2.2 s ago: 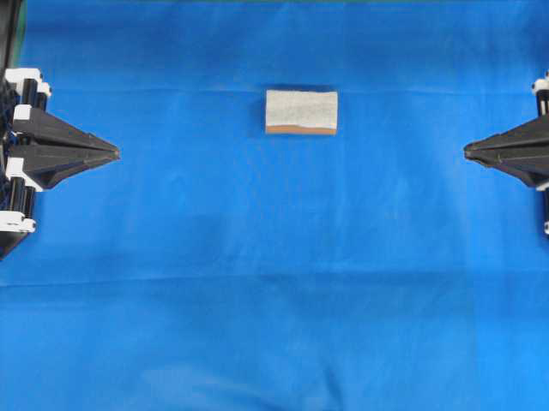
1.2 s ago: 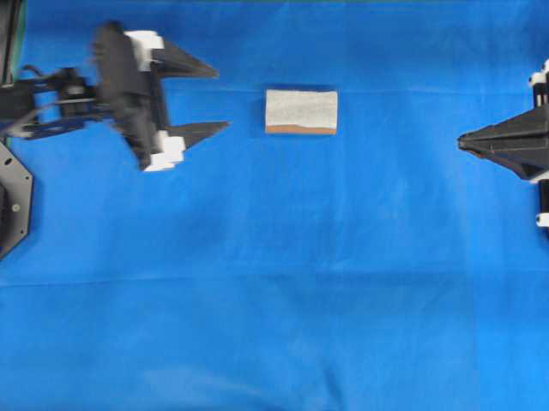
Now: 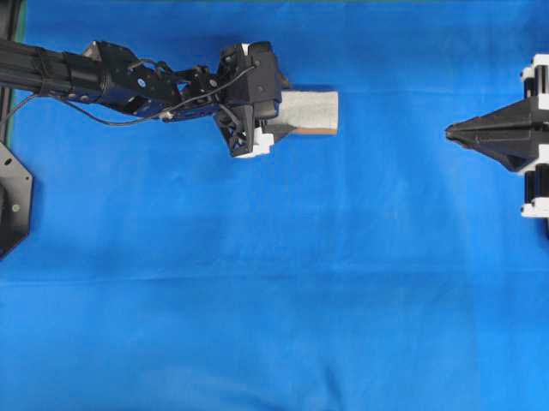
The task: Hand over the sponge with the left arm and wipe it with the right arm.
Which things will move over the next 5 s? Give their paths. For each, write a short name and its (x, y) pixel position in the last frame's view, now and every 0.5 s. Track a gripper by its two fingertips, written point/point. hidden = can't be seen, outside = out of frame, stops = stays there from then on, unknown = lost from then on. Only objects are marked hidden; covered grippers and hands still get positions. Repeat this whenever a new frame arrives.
grey and orange sponge: (301, 111) (292, 134) (282, 157) (277, 168) (276, 170) (275, 170) (274, 170) (272, 169) (270, 166) (281, 185) (291, 203)
robot's left gripper: (286, 79)/(293, 130) (282, 93)/(285, 108) (277, 132)/(279, 150) (267, 162)/(268, 180) (268, 162)/(268, 180) (268, 162)/(268, 180) (268, 162)/(268, 180) (268, 165)/(268, 179) (256, 132)/(255, 197) (193, 124)/(189, 196) (191, 125)/(187, 196)
robot's right gripper: (456, 143)/(456, 123) (456, 143)/(456, 123) (453, 141)/(453, 121) (432, 141)/(432, 122) (349, 189)/(349, 119) (286, 192)/(290, 128) (278, 197)/(282, 137) (280, 183)/(281, 149) (281, 180)/(282, 146) (284, 182)/(286, 147) (299, 209)/(300, 177)

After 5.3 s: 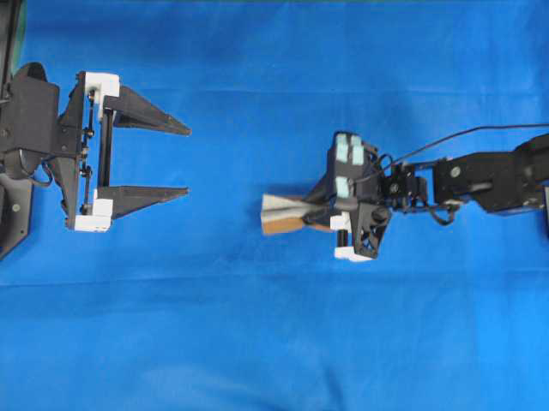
grey and orange sponge: (297, 214) (293, 216) (299, 164) (295, 175) (295, 227) (298, 236) (304, 168) (304, 175) (301, 227) (301, 194) (301, 176)
robot's right gripper: (303, 226)/(304, 196) (301, 224)/(302, 197) (307, 168)/(311, 141) (307, 172)/(310, 146) (305, 261)/(304, 233) (306, 245)/(304, 218) (313, 149)/(317, 123) (311, 193)/(312, 167) (314, 272)/(311, 244) (310, 195)/(311, 168) (309, 180)/(311, 154)

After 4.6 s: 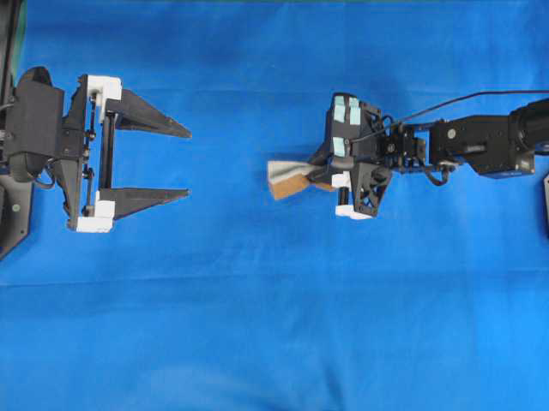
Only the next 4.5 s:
robot's left gripper: (190, 129)/(186, 198) (190, 129)/(186, 199) (190, 129)/(186, 199) (190, 129)/(186, 198) (190, 129)/(186, 199) (190, 130)/(187, 199) (136, 118)/(130, 191) (86, 127)/(79, 197) (83, 141)/(76, 206) (83, 141)/(76, 206)
robot's right gripper: (310, 183)/(313, 157) (309, 180)/(311, 154) (306, 198)/(310, 146) (303, 200)/(307, 144) (328, 180)/(332, 116) (332, 179)/(335, 113) (408, 170)/(411, 100) (476, 179)/(478, 111) (481, 186)/(483, 120) (481, 186)/(483, 121)

